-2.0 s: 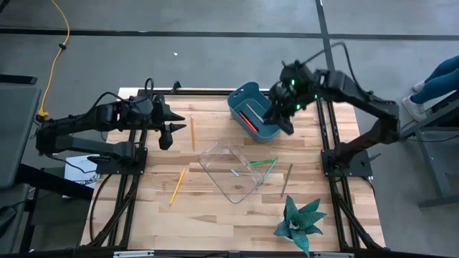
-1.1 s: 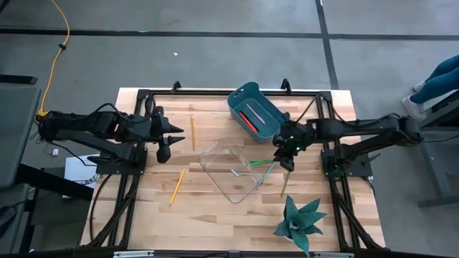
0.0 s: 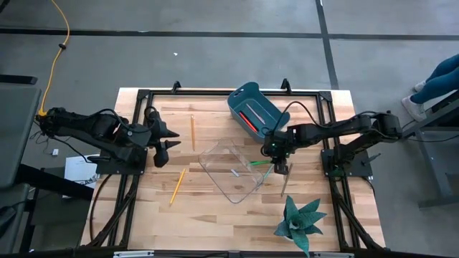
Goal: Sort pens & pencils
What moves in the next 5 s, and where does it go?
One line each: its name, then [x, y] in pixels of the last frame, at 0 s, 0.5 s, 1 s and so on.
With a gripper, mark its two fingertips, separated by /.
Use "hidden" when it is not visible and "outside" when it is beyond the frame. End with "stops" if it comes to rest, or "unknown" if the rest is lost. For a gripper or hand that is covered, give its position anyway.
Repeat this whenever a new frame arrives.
teal plastic bin: [255, 112] [254, 110] [253, 110] [252, 110] [252, 110] [252, 110] [253, 110] [253, 110] [267, 108] [281, 106] [284, 110]
red pen: [248, 122] [245, 120] [244, 120] [244, 120] [244, 120] [244, 120] [244, 120] [245, 120] [261, 114] [277, 108] hidden
robot's right gripper: [271, 163]/[271, 158] [269, 164]/[269, 159] [264, 163]/[264, 159] [262, 158]/[263, 153] [266, 138]/[268, 133] [269, 136]/[269, 131] [270, 137]/[270, 132] [272, 131]/[272, 129] [275, 132]/[275, 131] [279, 133]/[279, 133] [279, 137]/[279, 137]

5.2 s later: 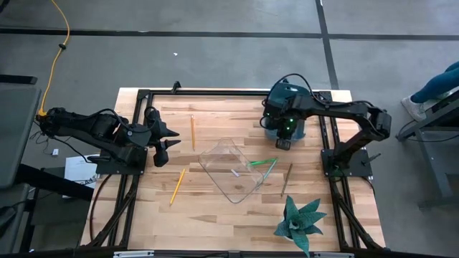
robot's right gripper: [281, 139]/[281, 139] [283, 137]/[283, 137] [284, 137]/[285, 136] [275, 135]/[275, 132] [266, 155]/[266, 151] [265, 160]/[264, 157] [262, 160]/[262, 157] [266, 164]/[265, 161] [263, 163]/[262, 160] stops

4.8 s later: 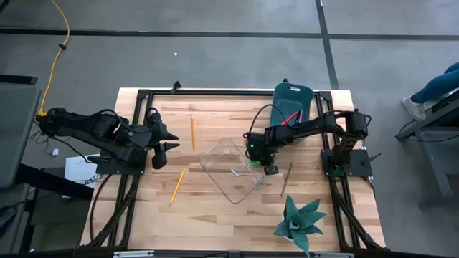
green pen: [261, 162] [261, 162] [261, 162] [261, 162] [261, 162] [259, 160] [254, 157] [249, 152] [245, 141] [240, 127] [237, 108]
robot's right gripper: [261, 165]/[261, 162] [261, 164]/[261, 162] [261, 163]/[261, 162] [261, 163]/[261, 162] [260, 162]/[259, 161] [259, 162]/[258, 161] [253, 158]/[253, 156] [250, 152]/[250, 151] [241, 143]/[241, 142] [237, 131]/[237, 130] [234, 112]/[235, 111]

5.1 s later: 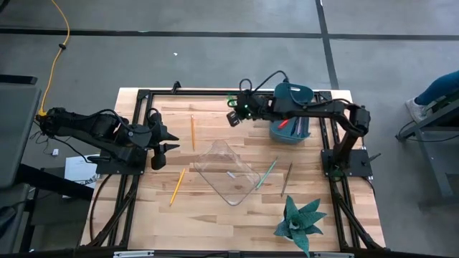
green pen: [237, 105] [258, 89] hidden hidden hidden hidden [284, 120] [277, 119] stops
robot's left gripper: [179, 140]/[179, 145] [179, 140]/[179, 146] [179, 140]/[179, 146] [179, 141]/[179, 146] [179, 143]/[179, 148] [179, 143]/[179, 148] [179, 143]/[179, 148] [179, 143]/[179, 148] [179, 149]/[179, 154] [180, 159]/[180, 164] [180, 158]/[180, 163]
robot's right gripper: [235, 109]/[236, 108] [257, 94]/[258, 93] [280, 94]/[281, 94] [287, 106]/[289, 106] [287, 108]/[288, 108] [293, 108]/[294, 108] [292, 110]/[295, 110] [284, 108]/[287, 107] [271, 127]/[273, 125] [281, 161]/[282, 157] [288, 176]/[287, 172]

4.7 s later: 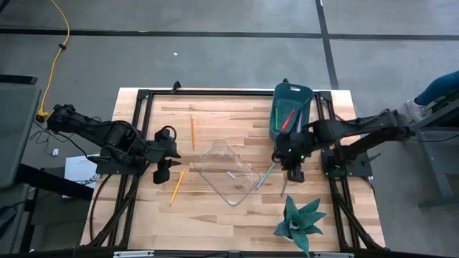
robot's right gripper: [283, 169]/[282, 165] [286, 177]/[285, 173] [279, 163]/[279, 160] [286, 157]/[288, 156] [287, 165]/[290, 165] [282, 170]/[285, 171] [288, 166]/[291, 168] [287, 173]/[290, 175] [285, 177]/[288, 179] stops

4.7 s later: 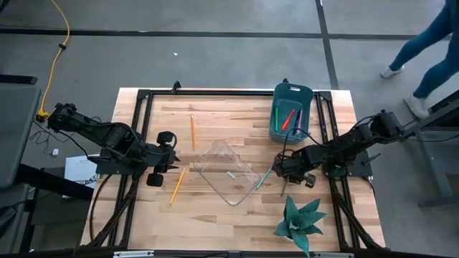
dark gray pencil: [287, 180] [287, 180] [287, 180] [286, 180] [286, 180] [289, 180] [290, 181] [288, 181] [285, 180] [282, 179] [278, 176]

